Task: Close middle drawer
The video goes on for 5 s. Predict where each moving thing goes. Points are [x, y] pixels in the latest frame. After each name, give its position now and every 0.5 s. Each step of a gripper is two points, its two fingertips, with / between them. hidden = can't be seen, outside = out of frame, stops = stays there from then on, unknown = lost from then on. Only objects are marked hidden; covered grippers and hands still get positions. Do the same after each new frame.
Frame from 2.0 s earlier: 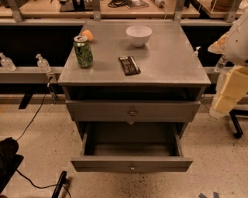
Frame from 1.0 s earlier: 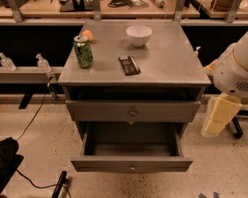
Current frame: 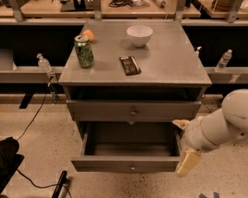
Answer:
grey middle drawer: [132, 146] [132, 146] [132, 146] [132, 146] [132, 146] [132, 146] [132, 146] [132, 145] [132, 143] [132, 141] [132, 139]
robot gripper: [173, 122]/[179, 176] [170, 121]/[173, 172] [172, 128]/[176, 176] [173, 133]/[177, 178] [167, 135]/[172, 177] [161, 138]/[165, 175] [157, 141]/[158, 168] [155, 141]/[157, 166] [154, 144]/[155, 162] [153, 140]/[153, 155] [152, 135]/[152, 151]

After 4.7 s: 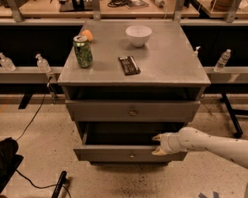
robot gripper: [152, 138]/[152, 153] [152, 133]/[152, 150] [151, 128]/[151, 147] [152, 133]/[151, 151] [153, 138]/[152, 156] [152, 144]/[152, 153] [152, 145]/[153, 148] [153, 146]/[153, 149] [156, 149]/[156, 152] [160, 154]/[160, 157] [160, 154]/[160, 157]

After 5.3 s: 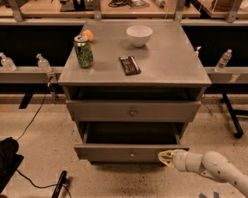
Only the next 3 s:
grey middle drawer: [132, 139] [132, 138] [132, 136] [132, 134] [132, 133] [132, 132] [132, 131]
robot gripper: [158, 154]/[159, 157] [153, 152]/[154, 155] [150, 149]/[150, 152] [148, 146]/[149, 149] [148, 144]/[149, 146] [149, 142]/[149, 144] [149, 140]/[150, 143]

